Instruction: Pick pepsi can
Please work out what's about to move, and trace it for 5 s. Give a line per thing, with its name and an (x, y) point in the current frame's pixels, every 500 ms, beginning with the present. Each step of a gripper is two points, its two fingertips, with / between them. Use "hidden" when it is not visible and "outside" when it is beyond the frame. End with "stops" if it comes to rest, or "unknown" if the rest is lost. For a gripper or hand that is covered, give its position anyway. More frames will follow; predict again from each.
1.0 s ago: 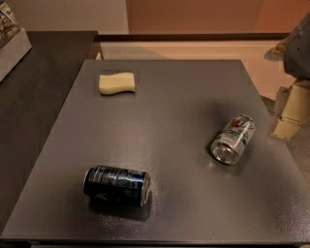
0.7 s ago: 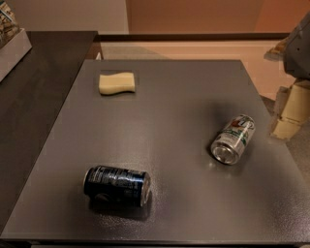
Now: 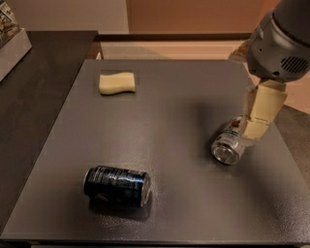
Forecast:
blue pepsi can: (117, 186) (117, 186) (117, 186) (117, 186) (117, 186) (117, 186) (117, 186) (116, 185) (113, 183) (112, 172) (112, 151)
robot gripper with tan fingers: (248, 142)/(232, 58) (217, 159)/(200, 71) (191, 179)/(178, 87) (169, 201)/(160, 106) (151, 211)/(146, 118) (136, 215)/(134, 125) (127, 221)/(127, 136) (125, 219)/(125, 150) (124, 203)/(124, 169) (123, 191)/(124, 158) (124, 170)/(124, 138)

